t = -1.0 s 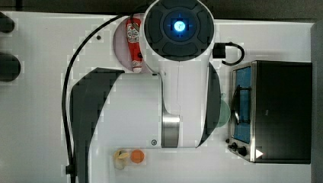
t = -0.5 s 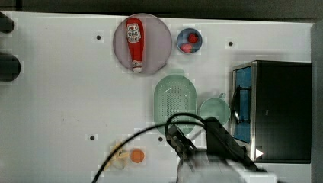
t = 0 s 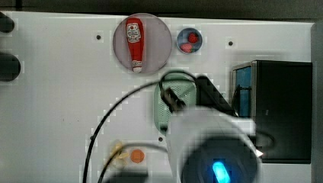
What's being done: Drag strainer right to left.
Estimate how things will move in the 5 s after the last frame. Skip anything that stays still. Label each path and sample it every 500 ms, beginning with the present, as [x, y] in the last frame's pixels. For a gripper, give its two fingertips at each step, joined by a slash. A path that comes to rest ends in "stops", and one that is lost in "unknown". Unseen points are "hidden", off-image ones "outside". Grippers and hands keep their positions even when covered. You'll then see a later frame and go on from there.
green oval strainer: [175, 105] [175, 105] [175, 105] [175, 105] [173, 104] [164, 103] [145, 103] [125, 104] [109, 105] [96, 106] [83, 106]
gripper: [197, 134]/[174, 104] [180, 124]/[168, 102] [167, 113]/[161, 91] [161, 122]/[157, 102] [161, 120]/[159, 100] [151, 116]/[150, 96] [130, 118]/[129, 98] [111, 117]/[109, 96] [101, 122]/[101, 101] [89, 117]/[89, 97] [69, 118]/[68, 98]

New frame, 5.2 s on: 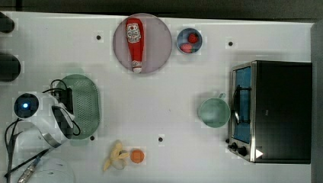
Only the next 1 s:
green oval strainer: [78, 107] [74, 106] [70, 106]
gripper: [67, 120]/[66, 100] [56, 120]/[56, 99] [63, 122]/[63, 101]

